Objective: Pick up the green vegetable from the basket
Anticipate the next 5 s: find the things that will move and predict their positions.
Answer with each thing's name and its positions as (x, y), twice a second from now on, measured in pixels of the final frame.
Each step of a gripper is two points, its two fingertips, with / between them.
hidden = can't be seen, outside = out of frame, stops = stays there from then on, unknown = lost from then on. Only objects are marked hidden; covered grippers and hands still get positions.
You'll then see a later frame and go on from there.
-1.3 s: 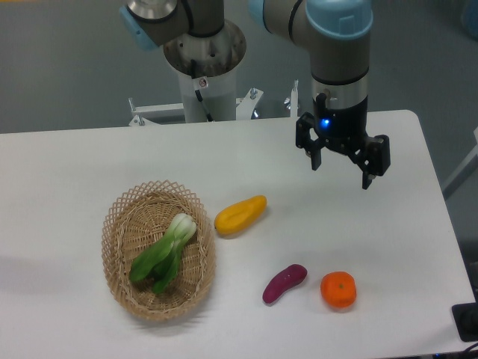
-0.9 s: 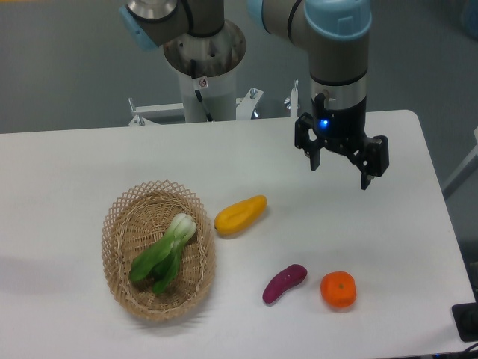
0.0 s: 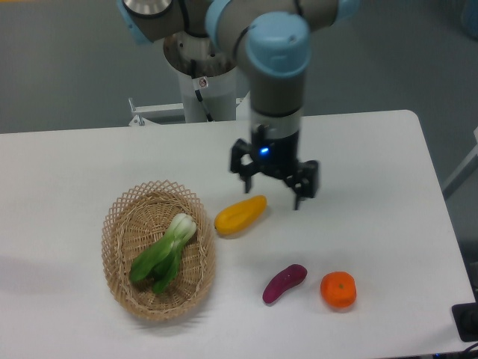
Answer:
green bok choy: (163, 253) (163, 253) (163, 253) (163, 253) (164, 254) (167, 256) (167, 254) (176, 247) (232, 222) (300, 195) (331, 179)
gripper: (297, 205)/(252, 190) (217, 231)/(175, 217) (191, 251)/(156, 234) (192, 252)/(158, 234) (189, 252)/(156, 234) (185, 253)/(168, 245) (184, 253)/(168, 245) (191, 249)/(173, 240) (246, 223)/(228, 213) (322, 194)/(303, 183) (355, 175)/(336, 164)

